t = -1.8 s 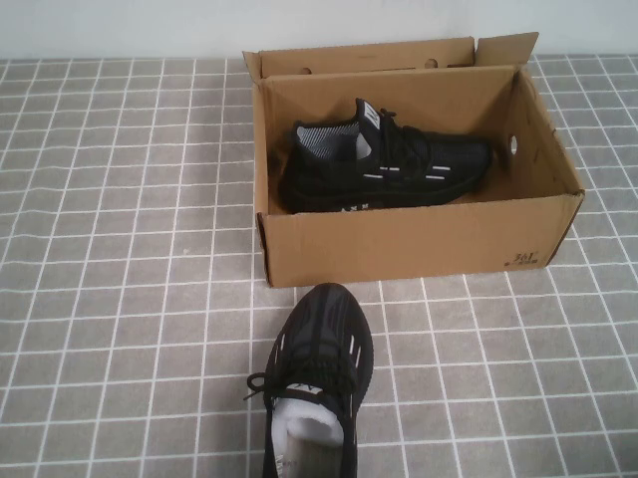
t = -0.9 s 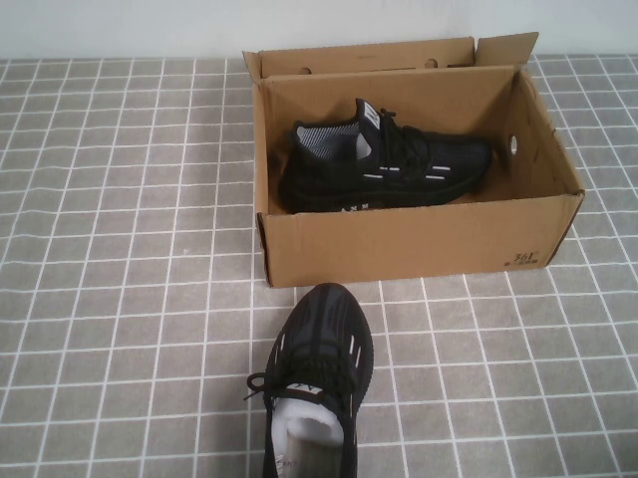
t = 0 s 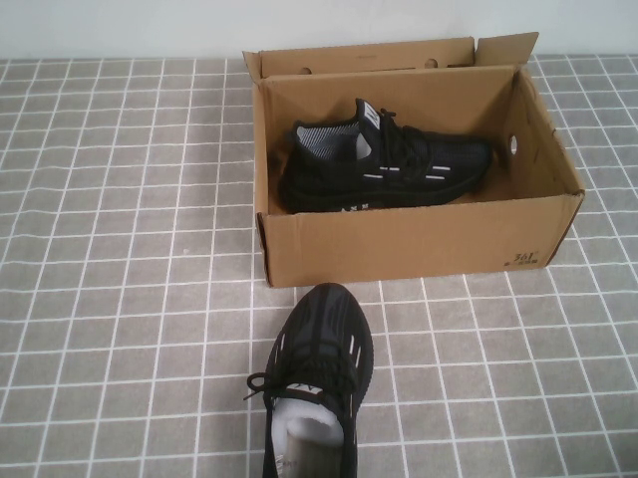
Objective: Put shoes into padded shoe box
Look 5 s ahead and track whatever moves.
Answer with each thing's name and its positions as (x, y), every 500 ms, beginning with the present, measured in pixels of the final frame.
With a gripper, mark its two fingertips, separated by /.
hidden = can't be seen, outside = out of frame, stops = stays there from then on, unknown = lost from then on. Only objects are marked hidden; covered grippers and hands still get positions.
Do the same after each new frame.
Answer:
black sneaker with white stuffing: (315, 396) (315, 396) (315, 396) (315, 396) (315, 396) (315, 396) (315, 396) (315, 396) (307, 389) (344, 315) (375, 234)
robot's left gripper: outside outside outside outside (181, 333)/(181, 333) (280, 394)/(284, 401) (278, 386)/(305, 444) (304, 393)/(327, 437) (295, 389)/(295, 390) (327, 247)/(327, 248) (321, 132)/(321, 133)

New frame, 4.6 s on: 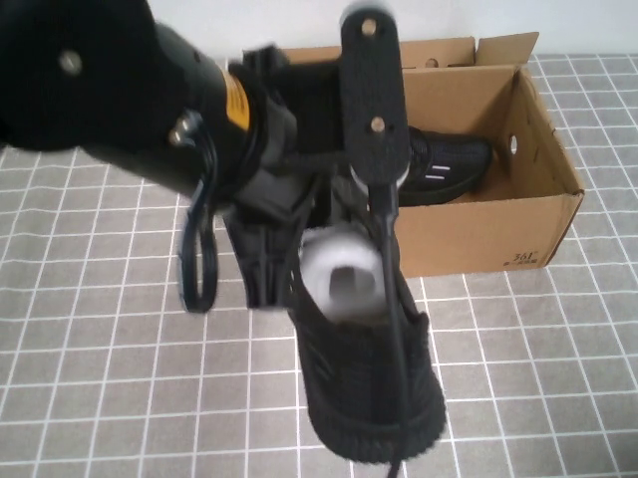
black sneaker with white stuffing: (354, 297) (380, 219) (406, 141) (393, 96) (389, 97) (395, 124) (391, 157) (397, 155) (411, 159) (425, 164) (414, 175)
robot's left gripper: (329, 223)/(329, 224) (315, 123)/(315, 124) (364, 25)/(364, 26) outside outside (397, 61)/(398, 61) (422, 99)/(422, 99) (431, 96)/(432, 96) (449, 101)/(449, 101) (457, 98)/(458, 98) (453, 142)/(453, 142)

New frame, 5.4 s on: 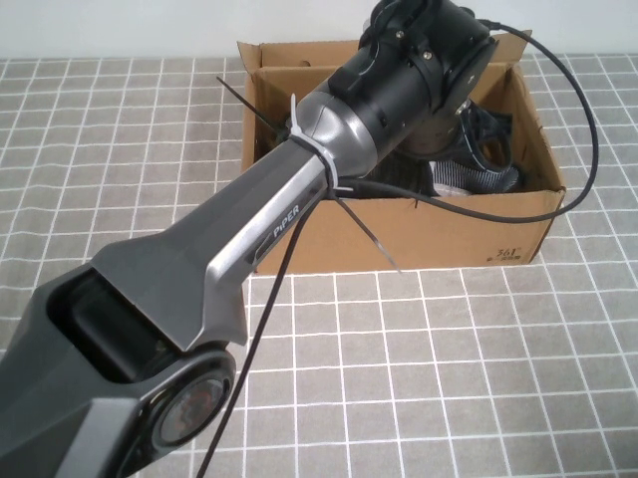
robot's left gripper: (443, 151)/(443, 151) (435, 155)/(438, 155) (394, 122)/(445, 140) (334, 51)/(337, 52) (306, 171)/(306, 171) (308, 146)/(308, 146) outside (44, 70)/(44, 70) (3, 210)/(3, 210) (39, 219)/(39, 219) outside

